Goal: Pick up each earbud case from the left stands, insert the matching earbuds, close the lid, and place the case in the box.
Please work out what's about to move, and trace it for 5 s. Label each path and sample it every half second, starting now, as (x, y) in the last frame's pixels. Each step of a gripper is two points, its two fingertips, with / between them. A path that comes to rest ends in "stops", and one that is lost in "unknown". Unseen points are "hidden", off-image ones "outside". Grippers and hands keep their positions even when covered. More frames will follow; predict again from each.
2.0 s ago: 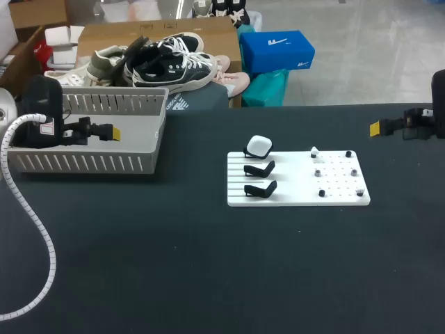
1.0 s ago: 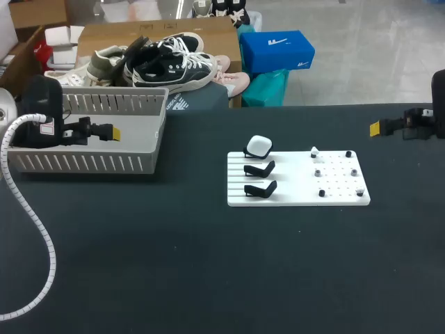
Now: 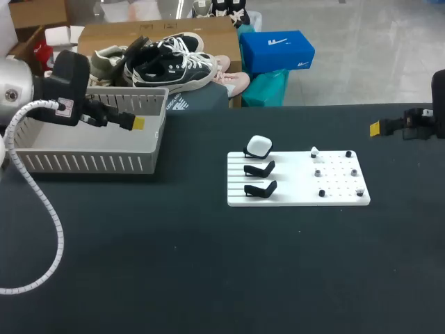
robot's left gripper: (117, 113)/(142, 124) (167, 106)/(178, 130) (203, 109)/(204, 137) (226, 125)/(225, 148) (234, 129)/(234, 148) (244, 135)/(245, 154) (248, 139)/(250, 151) (251, 140)/(253, 153) (253, 140)/(255, 153) stops

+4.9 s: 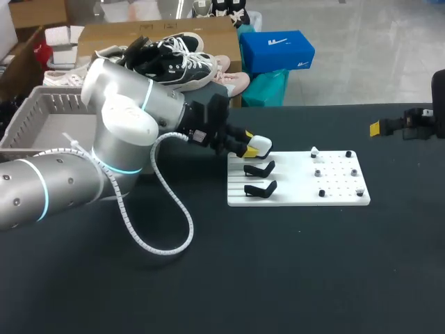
white earbud case: (259, 146) (258, 143) (253, 132) (254, 133) (251, 135) (246, 138) (263, 148) (267, 151) stops
robot's left gripper: (255, 142)/(256, 153) (253, 142)/(254, 149) (248, 126)/(248, 133) (251, 134)/(250, 142) (248, 136)/(248, 144) (243, 139)/(243, 146) (261, 151)/(261, 159) (267, 149)/(267, 158) (265, 152)/(265, 160) stops
robot's right gripper: (373, 132)/(403, 134) (373, 132)/(403, 134) (373, 132)/(403, 134) (373, 132)/(403, 134) (373, 132)/(403, 134) (373, 132)/(403, 134) (371, 149)/(400, 149) (346, 162)/(375, 155) (319, 162)/(349, 153) (294, 161)/(325, 151) (276, 161)/(307, 151)

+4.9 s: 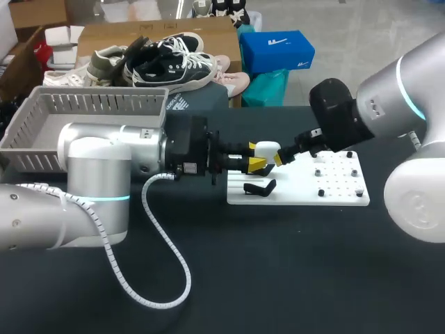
robot's right gripper: (278, 161)/(310, 150) (271, 161)/(302, 150) (272, 159)/(303, 148) (272, 158)/(303, 148) (270, 154)/(301, 143) (278, 135)/(310, 122) (329, 144)/(366, 133) (350, 171)/(388, 154) (353, 191)/(386, 174) (353, 193)/(372, 184) (355, 196)/(371, 188)

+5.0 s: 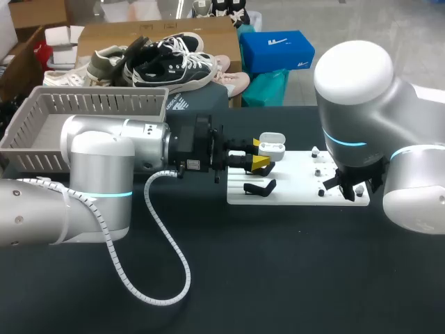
white earbud: (359, 190) (359, 190) (359, 190) (360, 189) (347, 169) (330, 151) (297, 144) (284, 141) (285, 139) stops
robot's right gripper: (355, 196)/(371, 188) (357, 194)/(370, 188) (358, 194)/(368, 190) (360, 193)/(367, 190) (359, 181)/(365, 178) (326, 154)/(334, 151) (290, 150)/(297, 147) (282, 147)/(290, 144) (290, 144)/(299, 142) (286, 143)/(294, 143) (285, 140)/(293, 140)

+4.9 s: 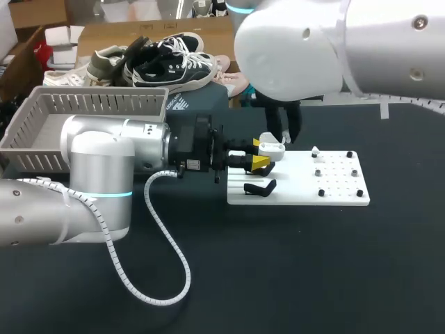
white earbud: (286, 137) (285, 136) (284, 134) (281, 137) (278, 139) (277, 141) (277, 142) (277, 143) stops
robot's right gripper: (285, 140)/(293, 140) (282, 139)/(289, 141) (283, 137)/(290, 139) (279, 138)/(287, 140) (276, 142)/(284, 143) (276, 145)/(283, 146) (277, 145)/(284, 146) (277, 146)/(284, 147) (272, 145)/(284, 147) (282, 124)/(299, 128) (315, 109)/(333, 113)

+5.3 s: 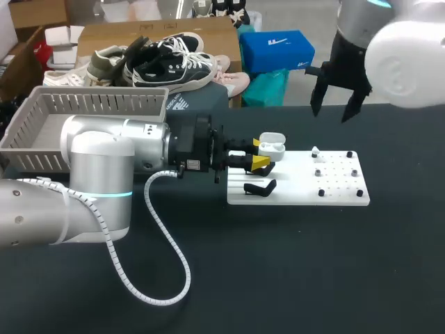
white earbud: (316, 150) (316, 150) (316, 150) (316, 150) (316, 150) (316, 150) (316, 150) (316, 150) (317, 148) (323, 136) (327, 127)
robot's right gripper: (318, 115)/(342, 120) (316, 131)/(341, 135) (315, 139)/(333, 144) (311, 145)/(329, 150) (310, 147)/(326, 152) (311, 151)/(327, 157) (309, 150)/(323, 155) (309, 151)/(321, 156) (313, 153)/(319, 155) (315, 144)/(321, 147) (323, 127)/(330, 129)

